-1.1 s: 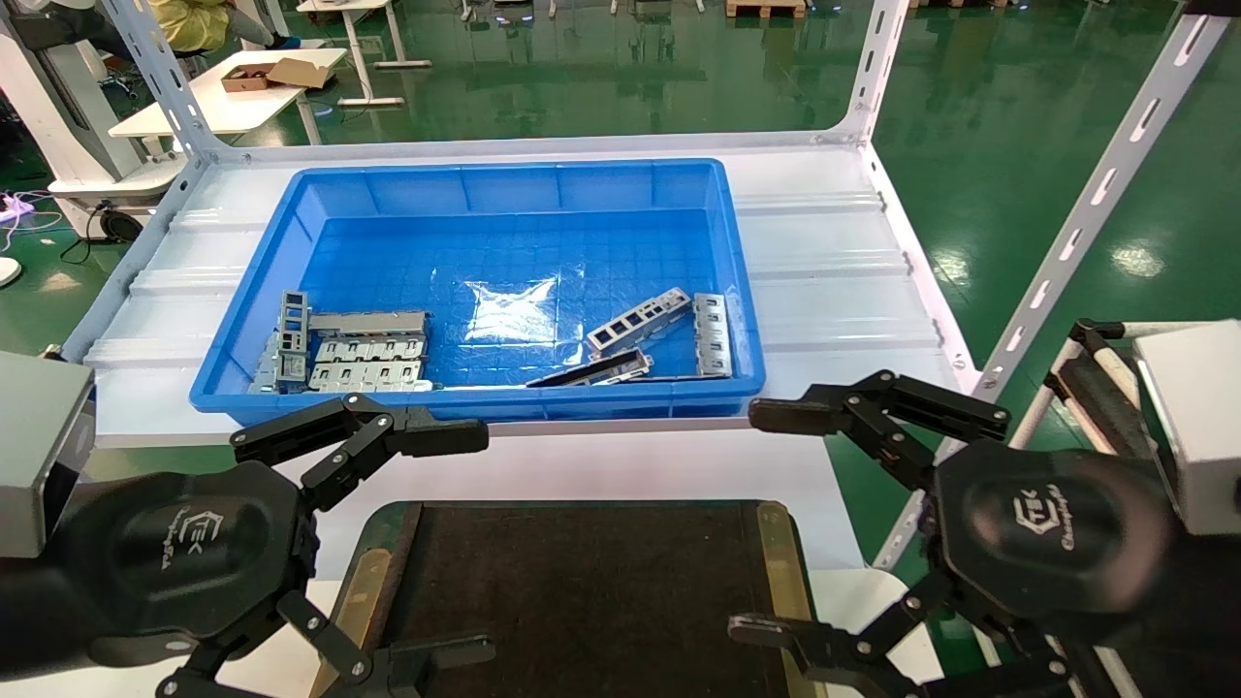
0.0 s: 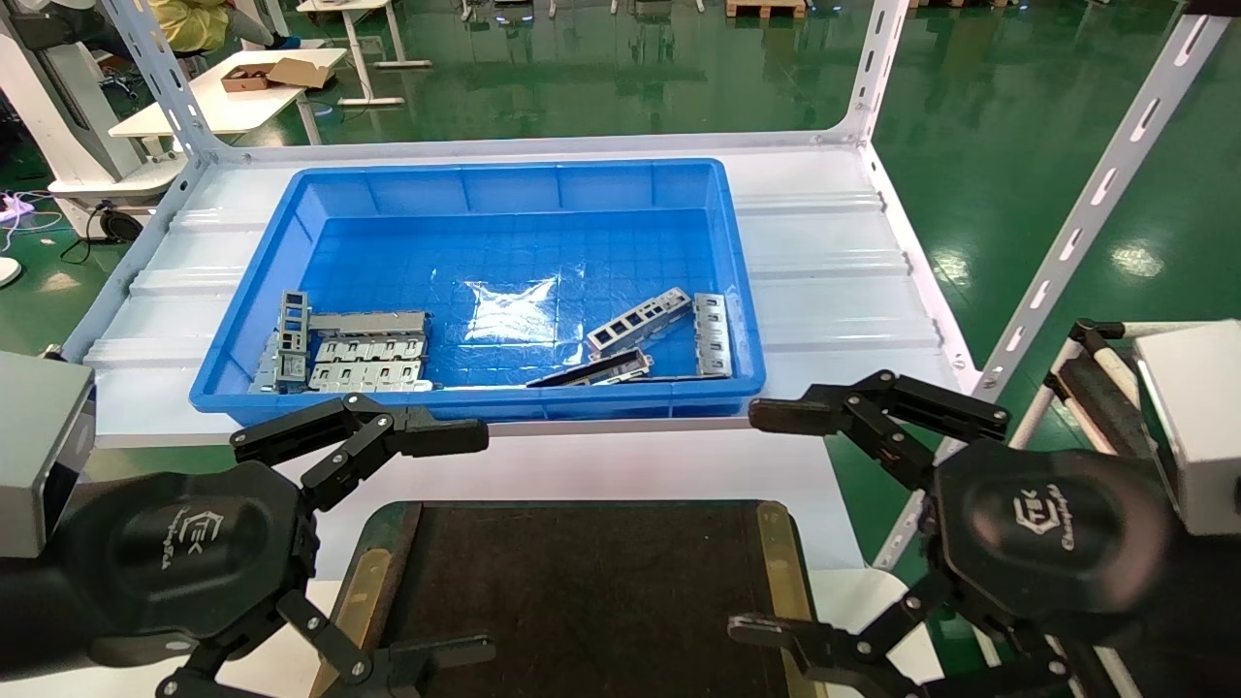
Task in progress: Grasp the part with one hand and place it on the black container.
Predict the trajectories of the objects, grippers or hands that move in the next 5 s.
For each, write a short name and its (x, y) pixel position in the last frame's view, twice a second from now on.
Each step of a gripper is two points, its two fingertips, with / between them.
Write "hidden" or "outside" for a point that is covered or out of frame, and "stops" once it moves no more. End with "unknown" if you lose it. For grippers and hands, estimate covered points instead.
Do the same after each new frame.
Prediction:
robot's left gripper: (415, 624)/(425, 445) (436, 591)/(441, 420) (517, 449)/(495, 327) (594, 355)/(556, 275) (641, 318)/(595, 263) (653, 317)/(604, 273) (652, 327)/(602, 285) (647, 333)/(597, 295) (640, 334)/(597, 303) (632, 325)/(608, 309) (630, 292)/(618, 284)
robot's right gripper: (758, 598)/(768, 434) (758, 598)/(768, 434) (758, 598)/(768, 434) (758, 598)/(768, 434) (758, 598)/(768, 434) (758, 598)/(768, 434) (758, 598)/(768, 434) (758, 597)/(767, 435) (748, 581)/(758, 444) (733, 544)/(740, 469) (729, 515)/(731, 494)

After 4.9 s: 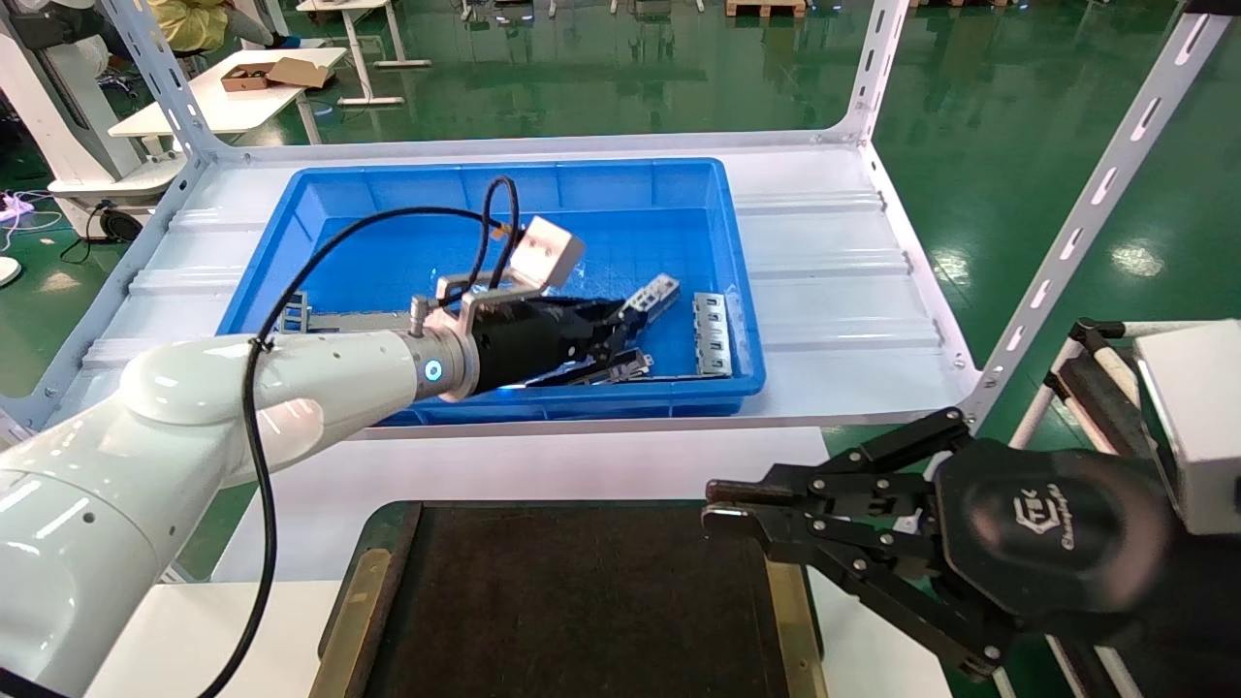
perforated metal bracket: (634, 316) (655, 233) (675, 364) (666, 520) (626, 597) (609, 574) (615, 554) (612, 564) (611, 571) stops
robot's left gripper: (628, 303)/(616, 296) (641, 239)/(629, 231) (641, 309)/(632, 298) (640, 516)/(631, 503) (621, 589)/(610, 582) (608, 571)/(596, 571) (611, 557)/(598, 560) (609, 564)/(597, 566) (604, 580)/(592, 582) (604, 587)/(591, 589) (620, 562)/(594, 565)

